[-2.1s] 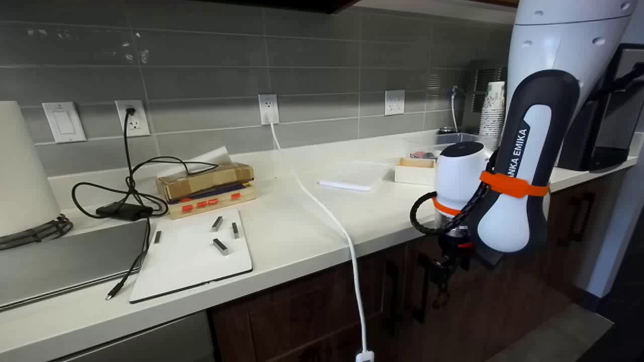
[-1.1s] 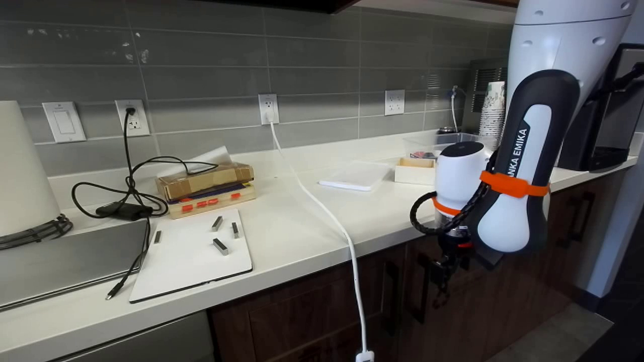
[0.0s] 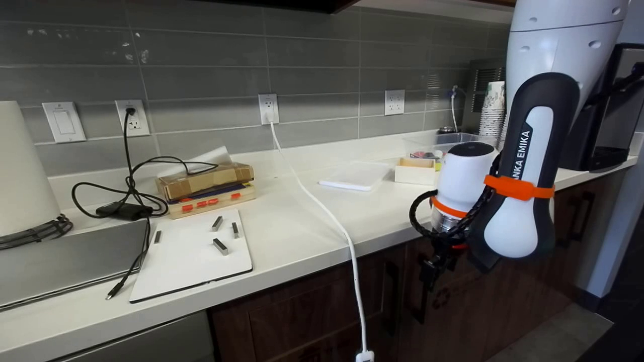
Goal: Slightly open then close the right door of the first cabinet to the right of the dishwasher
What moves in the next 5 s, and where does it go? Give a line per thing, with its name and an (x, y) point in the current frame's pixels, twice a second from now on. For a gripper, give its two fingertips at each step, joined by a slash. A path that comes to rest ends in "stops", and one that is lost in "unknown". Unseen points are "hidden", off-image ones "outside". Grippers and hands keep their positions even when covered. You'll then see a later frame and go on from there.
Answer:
dark wooden cabinet door: (445, 305) (445, 305) (445, 305) (445, 305) (445, 305) (445, 305) (445, 305) (446, 306) (451, 309) (456, 312) (458, 314)
gripper: (448, 270)/(429, 289) (445, 270)/(424, 283) (449, 261)/(425, 270) (446, 259)/(423, 267) (438, 262)/(421, 269) (425, 268)/(421, 270) (424, 268)/(421, 270) (428, 271)/(424, 272) (436, 276)/(432, 278) (447, 283)/(444, 285) (448, 284)/(445, 286)

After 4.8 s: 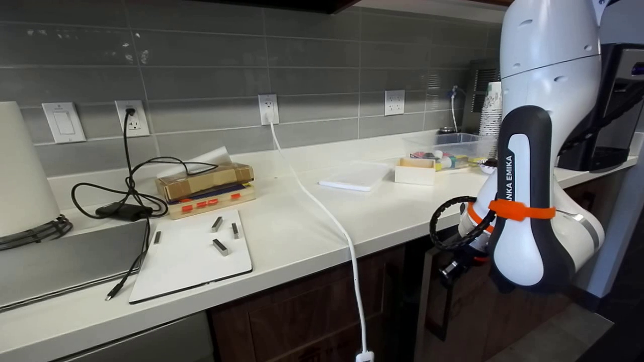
dark wooden cabinet door: (458, 314) (459, 314) (458, 313) (457, 313) (456, 312) (451, 309) (447, 306) stops
gripper: (447, 283)/(444, 285) (448, 284)/(445, 286) (448, 284)/(445, 286) (448, 283)/(445, 285) (444, 281)/(441, 283) (436, 275)/(433, 277) (430, 272)/(427, 273) (428, 269)/(424, 271) (440, 255)/(422, 265) (453, 248)/(430, 261) (458, 242)/(435, 257)

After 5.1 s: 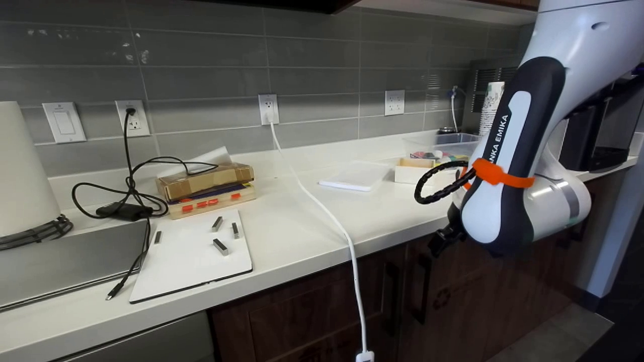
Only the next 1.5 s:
gripper: (458, 240)/(435, 256) (466, 226)/(442, 243) (476, 216)/(453, 233) (488, 208)/(464, 225)

